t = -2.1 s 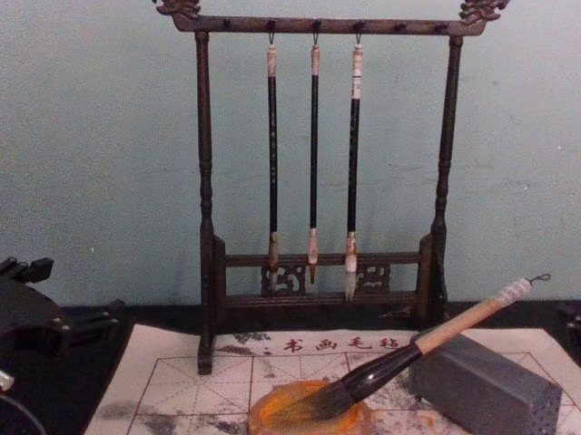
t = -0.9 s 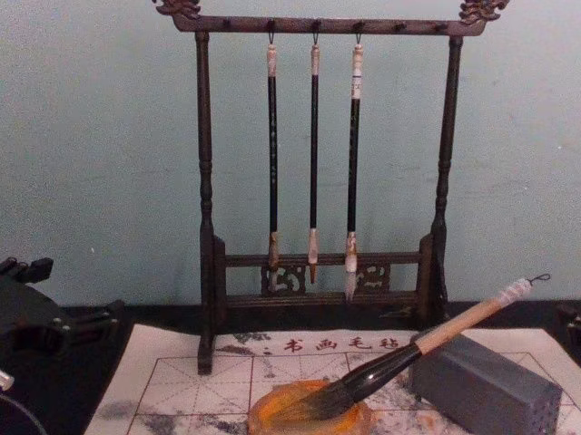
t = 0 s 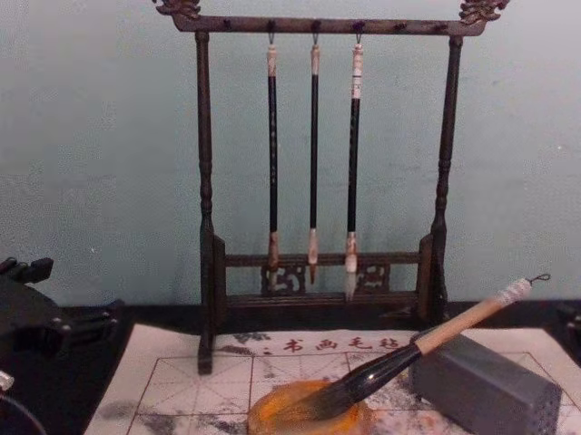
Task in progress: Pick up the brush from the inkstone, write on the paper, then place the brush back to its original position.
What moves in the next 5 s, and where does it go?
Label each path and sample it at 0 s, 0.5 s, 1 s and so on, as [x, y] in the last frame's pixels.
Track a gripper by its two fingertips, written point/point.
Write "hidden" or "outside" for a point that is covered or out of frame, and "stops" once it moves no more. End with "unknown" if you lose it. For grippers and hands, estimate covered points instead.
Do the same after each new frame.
robot's right gripper: [565, 309]/outside [565, 306]/outside [568, 287]/outside [558, 283]/outside [533, 284]/[574, 330] [506, 273]/[541, 323] [480, 272]/[512, 321] [467, 264]/[497, 314] [468, 266]/[499, 317] stops

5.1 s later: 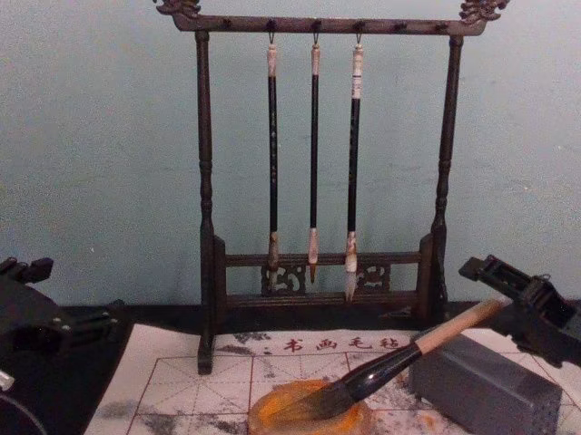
large calligraphy brush with wooden handle: [399, 357] [399, 357] [399, 357] [399, 357] [399, 355] [399, 355] [399, 353] [403, 337] [414, 318] [433, 322] [464, 357]
robot's right gripper: [472, 267]/[502, 318] [472, 267]/[502, 319] [472, 267]/[502, 319] [475, 274]/[496, 311] [484, 287]/[492, 301] [485, 289]/[491, 299] [485, 289]/[491, 300] [491, 270]/[495, 282] [504, 247]/[508, 260] [527, 231]/[529, 243] [552, 251]/[554, 263]

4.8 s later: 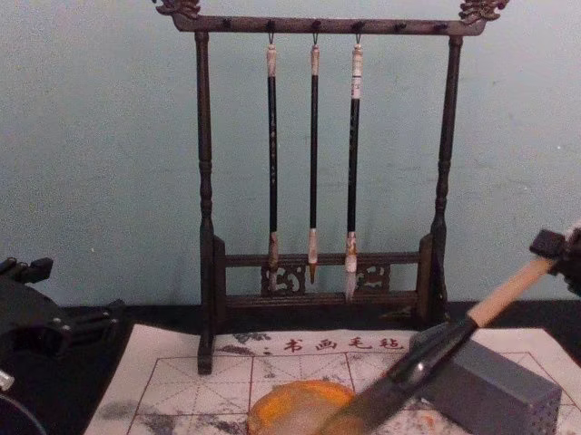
large calligraphy brush with wooden handle: [450, 343] [485, 378] [487, 406] [483, 429] [466, 433] [461, 433] [467, 433] [473, 433] [485, 433] [503, 433] [513, 431]
robot's right gripper: [542, 242]/[544, 254] [559, 266]/[560, 277] [553, 284]/[554, 294] [538, 301]/[539, 310] [513, 313]/[514, 321] [501, 320]/[503, 328] [500, 335]/[502, 342] [506, 336]/[508, 342] [526, 331]/[528, 338] [551, 322]/[553, 329] [565, 314]/[568, 321]

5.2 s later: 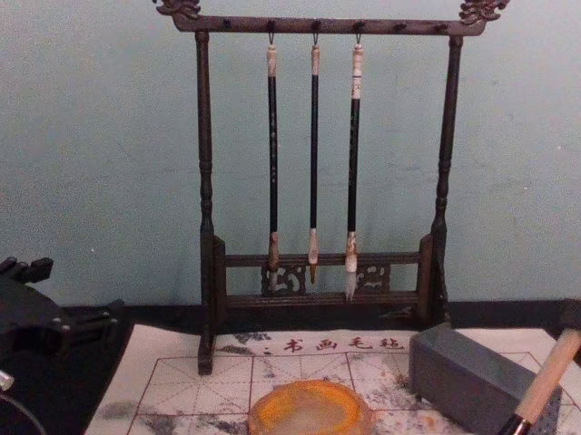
large calligraphy brush with wooden handle: [516, 430] [515, 393] [504, 377] [486, 367] [452, 349] [424, 329] [413, 331] [402, 334] [396, 343] [395, 348] [397, 354]
robot's right gripper: [567, 311]/[570, 318] [578, 277]/[579, 285] [571, 259]/[573, 269] [558, 259]/[561, 270] [531, 246]/[535, 258] [507, 242]/[513, 253] [489, 249]/[495, 260] [481, 255]/[488, 265] [477, 265]/[484, 276] [479, 272]/[485, 284] [481, 283]/[487, 294]

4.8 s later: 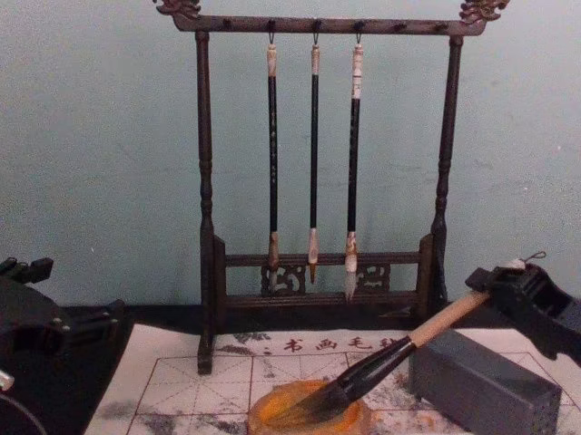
robot's right gripper: [479, 278]/[486, 289] [483, 292]/[490, 304] [485, 296]/[492, 308] [486, 296]/[492, 308] [486, 296]/[492, 308] [483, 292]/[493, 310] [474, 279]/[499, 322] [472, 273]/[503, 328] [487, 261]/[520, 314] [527, 296]/outside [552, 328]/outside

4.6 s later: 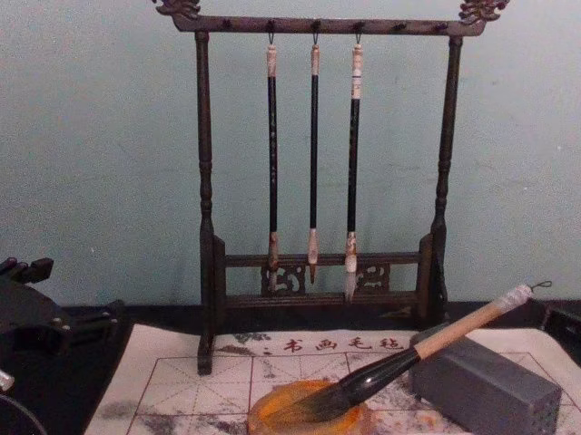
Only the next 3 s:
robot's right gripper: [532, 306]/outside [554, 327]/outside stops

